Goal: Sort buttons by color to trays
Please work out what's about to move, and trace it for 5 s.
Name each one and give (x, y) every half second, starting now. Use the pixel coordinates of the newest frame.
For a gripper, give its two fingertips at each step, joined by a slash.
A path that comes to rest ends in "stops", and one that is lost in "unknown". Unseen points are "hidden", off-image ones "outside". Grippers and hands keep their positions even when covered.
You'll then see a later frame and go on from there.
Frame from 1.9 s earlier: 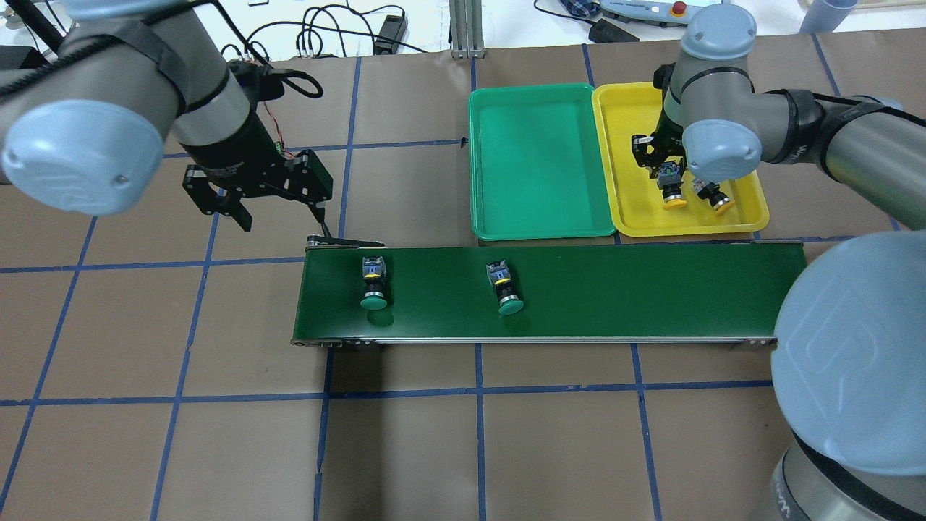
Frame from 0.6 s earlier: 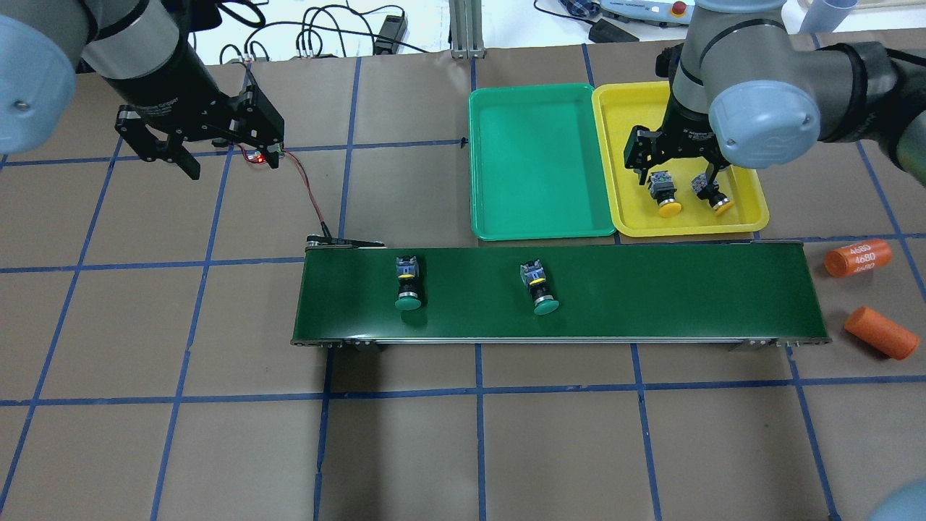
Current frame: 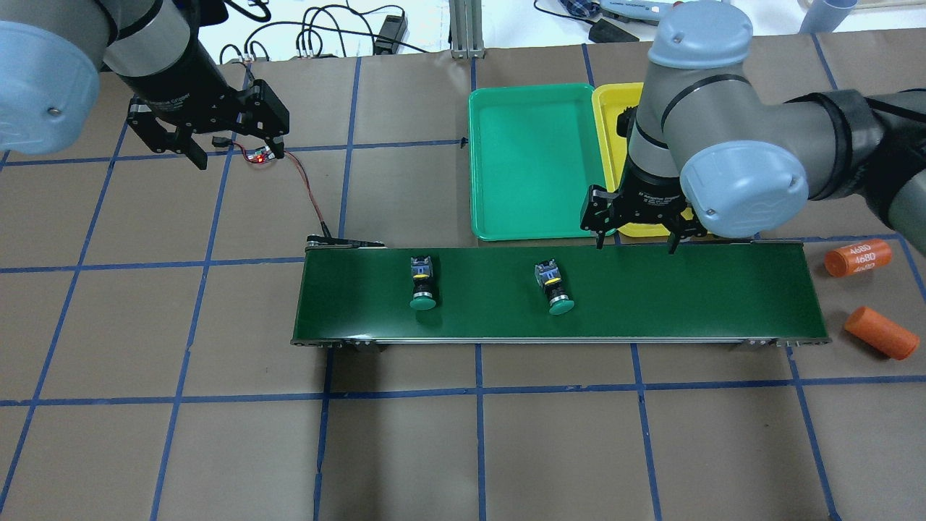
green push button: (553, 287) (564, 287) (580, 287) (592, 288) (595, 267) (601, 193) (583, 176) (578, 183) stops
green push button: (422, 282) (432, 282) (447, 282) (460, 282) (470, 282) (487, 282) (501, 282) (514, 282) (527, 282) (540, 282) (553, 282)
robot's left gripper: (208, 163)/(278, 153) (206, 163)/(276, 153) (209, 168)/(279, 157) (205, 158)/(275, 147) (202, 158)/(273, 148) (201, 163)/(272, 152) (201, 164)/(272, 154) (199, 163)/(270, 153) (199, 163)/(270, 153) (192, 160)/(263, 149) (187, 162)/(259, 150)
robot's right gripper: (603, 242)/(668, 247) (569, 257)/(631, 264) (563, 263)/(621, 270) (569, 272)/(616, 276) (595, 256)/(615, 257) (592, 183)/(613, 184) (575, 167)/(593, 168) (570, 171)/(588, 171) (562, 155)/(613, 156) (589, 151)/(645, 153) (610, 187)/(675, 190)

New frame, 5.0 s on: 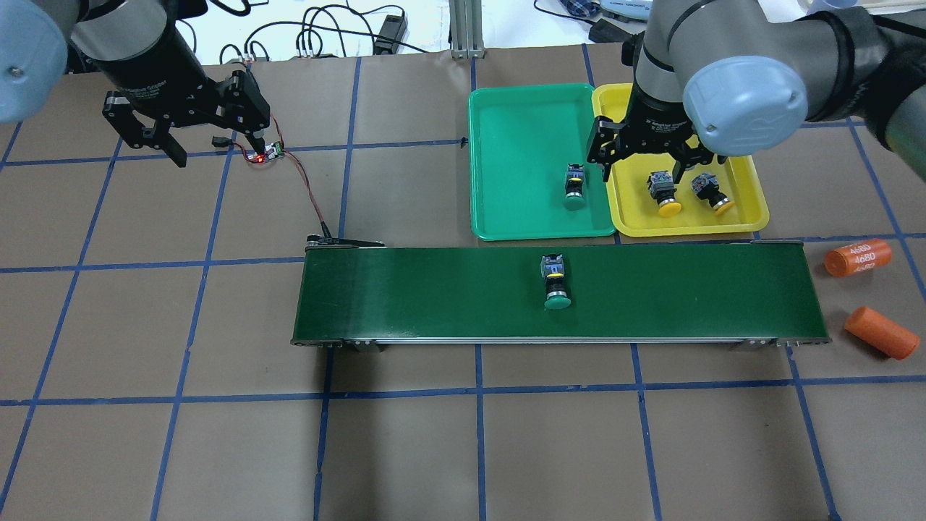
green push button: (554, 282) (573, 282) (584, 282) (593, 282) (602, 282) (612, 252) (601, 188) (568, 158) (547, 165) (527, 171) (527, 171)
robot's right gripper: (611, 193)/(676, 197) (604, 243)/(669, 250) (585, 255)/(647, 264) (577, 266)/(635, 275) (592, 281)/(620, 286) (601, 251)/(622, 255) (594, 177)/(614, 181) (560, 156)/(578, 159) (534, 159)/(552, 162) (519, 156)/(563, 161) (559, 149)/(614, 153)

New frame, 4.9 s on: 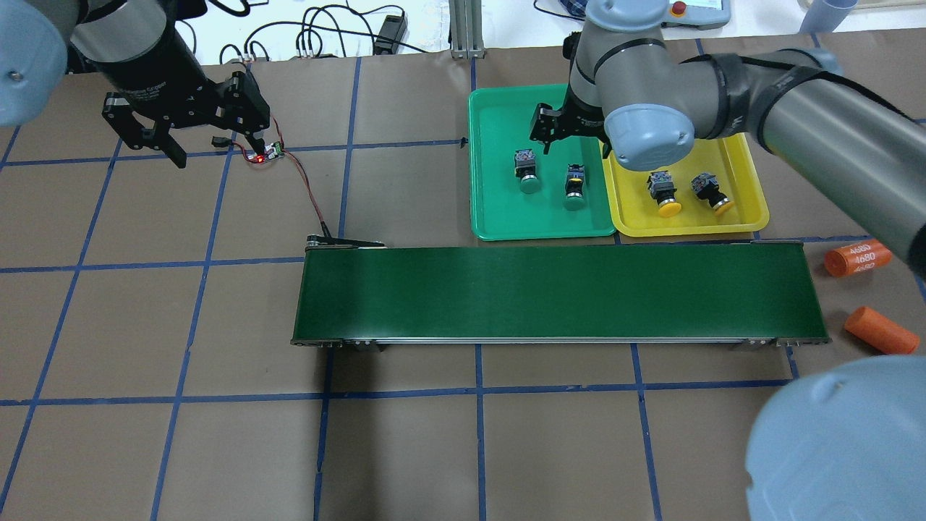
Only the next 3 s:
robot's right gripper: (548, 148)/(601, 153) (598, 168)/(664, 171) (652, 220)/(737, 224) (671, 243)/(758, 251) (669, 232)/(755, 240) (666, 225)/(751, 232) (666, 226)/(752, 232)

